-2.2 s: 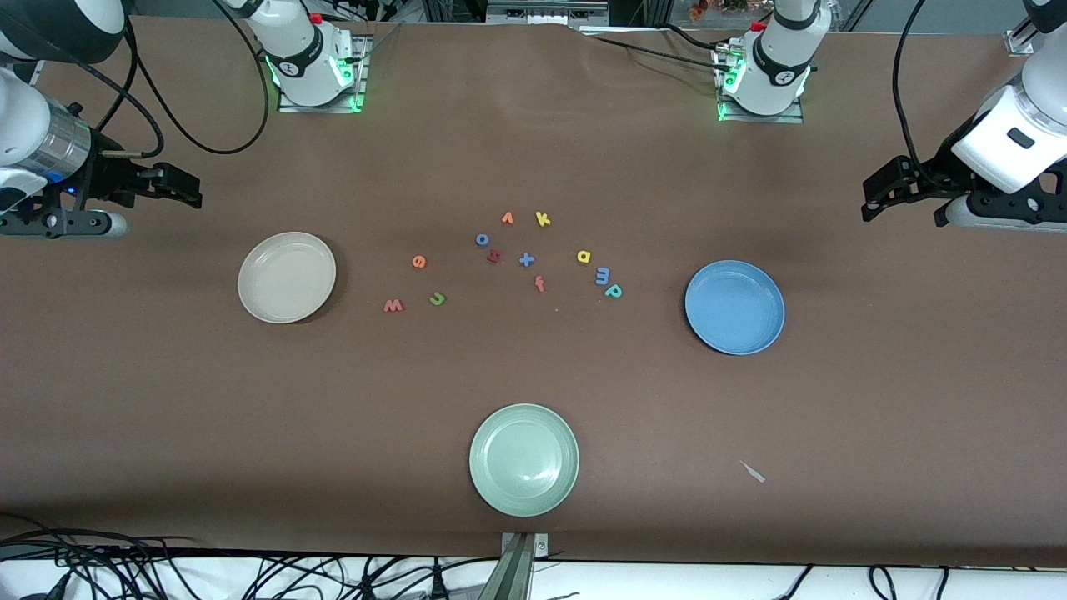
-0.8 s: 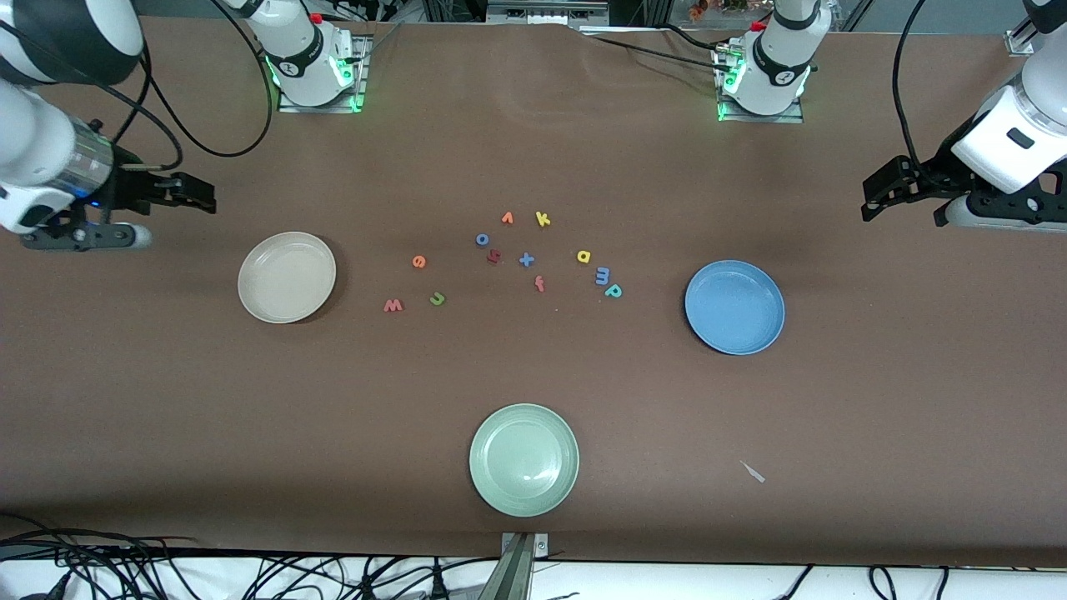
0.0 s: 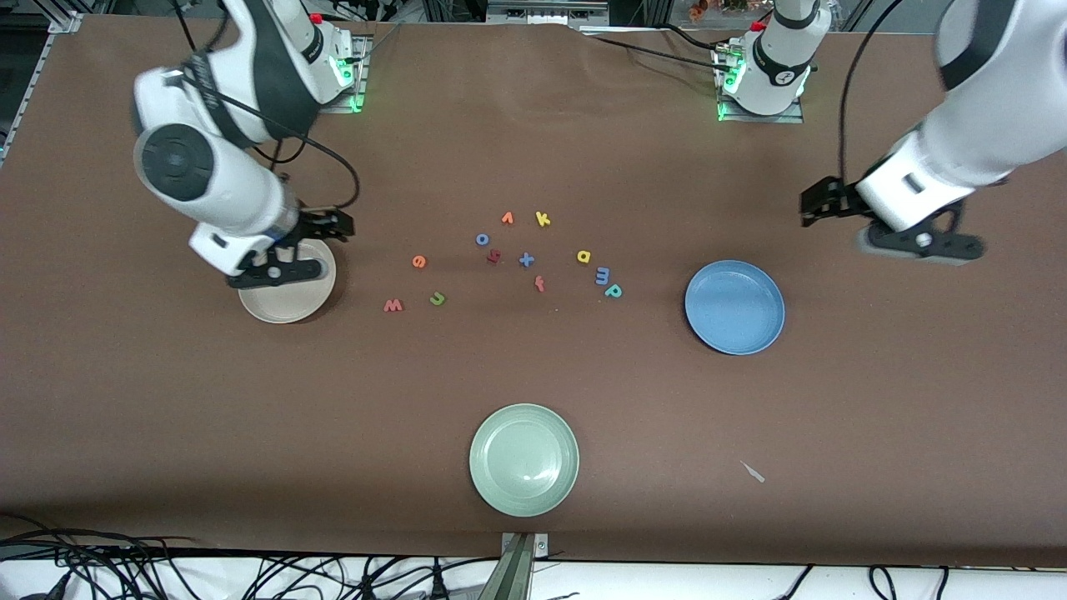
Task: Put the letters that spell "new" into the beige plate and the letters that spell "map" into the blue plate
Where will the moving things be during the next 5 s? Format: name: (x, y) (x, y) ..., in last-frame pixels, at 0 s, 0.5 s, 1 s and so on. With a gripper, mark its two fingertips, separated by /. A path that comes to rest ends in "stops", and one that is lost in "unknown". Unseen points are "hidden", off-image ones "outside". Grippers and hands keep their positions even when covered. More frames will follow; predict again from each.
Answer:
robot's left gripper: (806, 218)/(868, 226) (709, 243)/(764, 255) (682, 267)/(734, 266) (601, 256)/(646, 250) (580, 264)/(616, 259) (585, 266)/(620, 264) (585, 272)/(616, 271) (593, 274)/(605, 274) (594, 268)/(606, 268) (606, 258)/(619, 258) (659, 276)/(672, 276)
robot's right gripper: (287, 243)/(341, 237) (359, 248)/(405, 249) (385, 250)/(428, 252) (393, 258)/(434, 260) (401, 260)/(432, 261) (408, 262)/(426, 262) (410, 262)/(424, 263) (412, 265)/(425, 266) (362, 268)/(376, 267) (298, 273)/(312, 271) (280, 276)/(316, 269)

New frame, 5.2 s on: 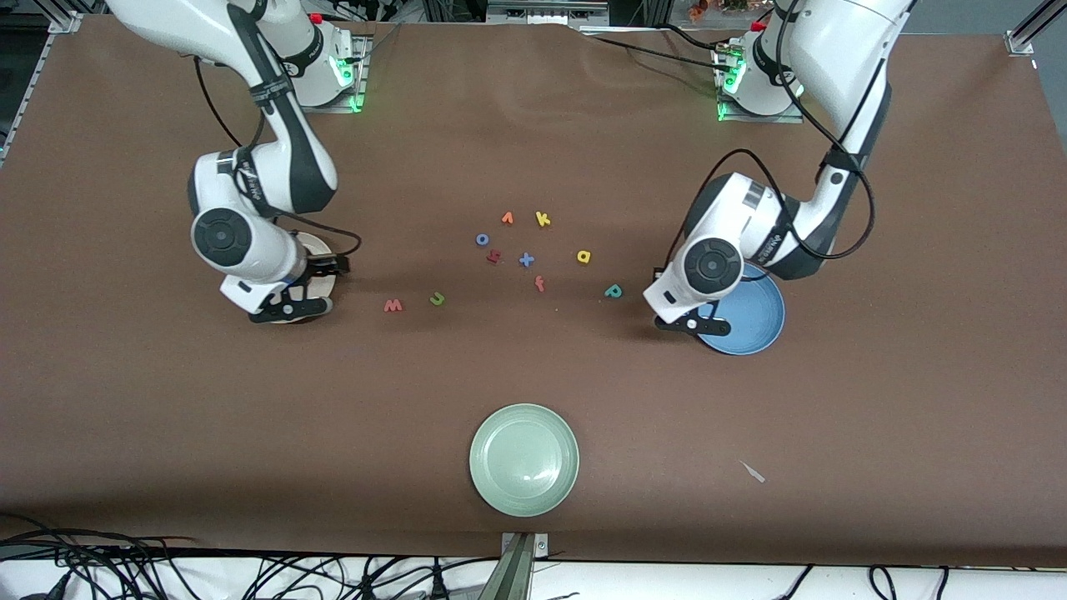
robot's left gripper: (678, 278)/(691, 280) (719, 290)/(732, 292) (713, 293)/(726, 295) (702, 290)/(729, 295) (672, 283)/(718, 289) (609, 274)/(654, 271) (593, 283)/(636, 282) (595, 272)/(633, 289) stops
robot's right gripper: (292, 278)/(337, 272) (353, 278)/(398, 284) (402, 283)/(440, 301) (414, 286)/(449, 306) (420, 288)/(453, 306) (423, 293)/(453, 309) (429, 298)/(450, 309) (435, 302)/(446, 307) (422, 294)/(433, 299) (358, 287)/(371, 288) (301, 272)/(314, 271)

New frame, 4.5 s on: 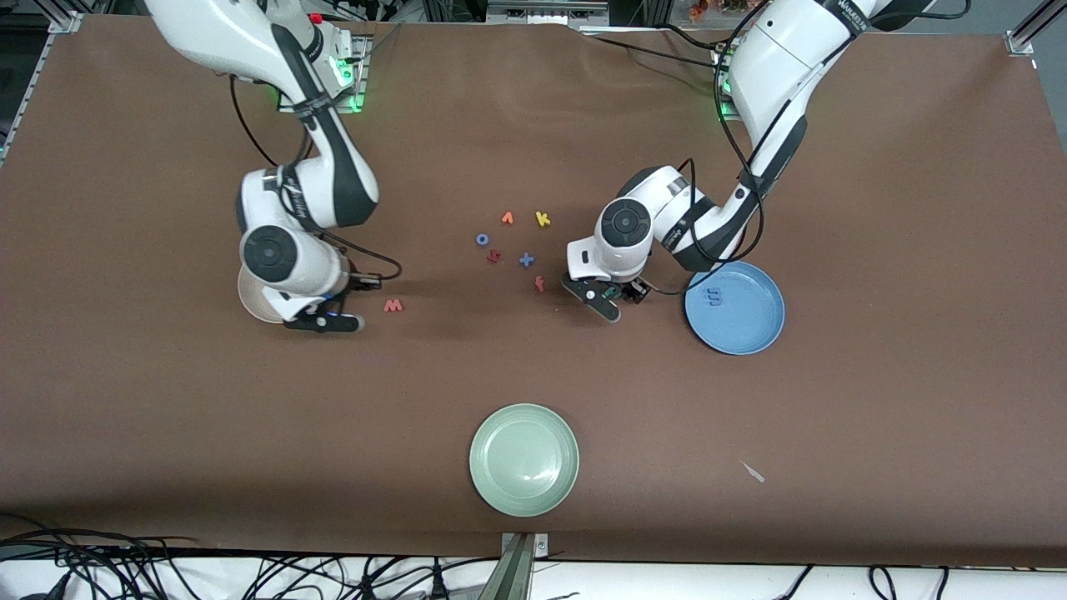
teal letter p: (614, 290) (614, 290) (614, 290) (614, 290) hidden hidden hidden hidden (715, 325) stops
robot's left gripper: (599, 273)/(625, 293) (599, 271)/(625, 291) (601, 279)/(623, 297) (609, 287)/(618, 296) (619, 294)/(628, 303) (669, 297)/(678, 308) (716, 302)/(725, 313) (711, 294)/(736, 322) (635, 267)/(677, 286) (578, 249)/(621, 258) (568, 250)/(599, 259)
robot's right gripper: (353, 285)/(366, 286) (299, 272)/(311, 270) (284, 273)/(317, 269) (332, 284)/(377, 283) (360, 306)/(403, 307) (371, 306)/(413, 307) (374, 307)/(410, 308) (377, 310)/(406, 310) (382, 311)/(401, 311) (383, 311)/(400, 311) (372, 303)/(390, 302)

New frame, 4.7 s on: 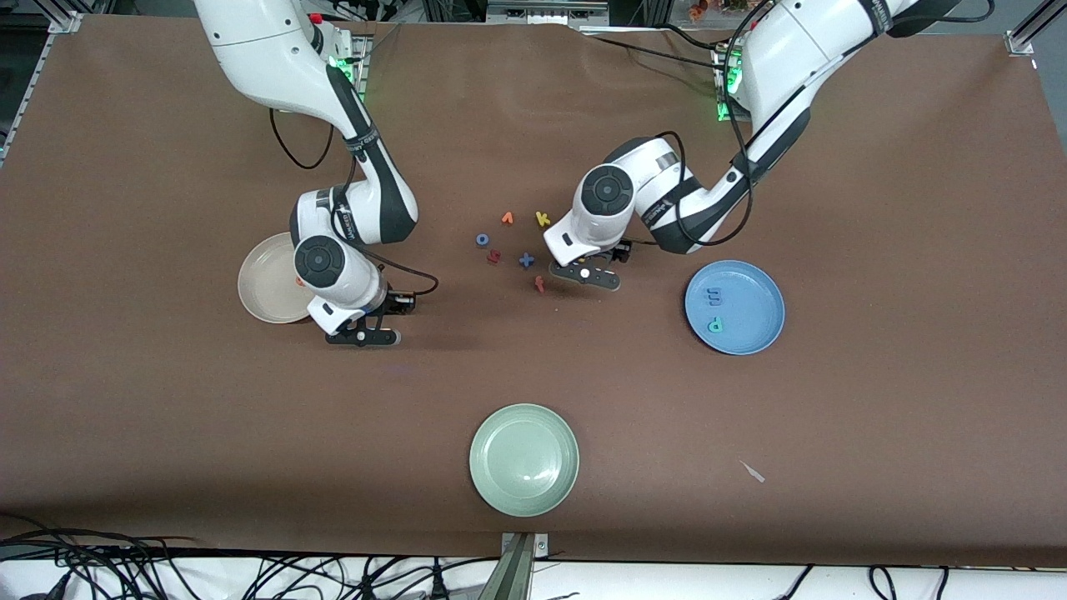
robot's left gripper: (569, 246)/(607, 256) (566, 251)/(596, 261) (569, 248)/(594, 257) (580, 256)/(591, 260) (617, 263)/(630, 268) (698, 276)/(709, 284) (725, 288)/(737, 297) (731, 300)/(754, 317) (731, 300)/(775, 327) (761, 309)/(817, 337) (754, 304)/(815, 327)
robot's right gripper: (383, 310)/(401, 310) (333, 296)/(352, 294) (283, 274)/(303, 270) (271, 269)/(316, 261) (254, 257)/(304, 246) (196, 235)/(254, 219) (144, 201)/(205, 189) (120, 197)/(184, 188) (121, 200)/(184, 191) stops

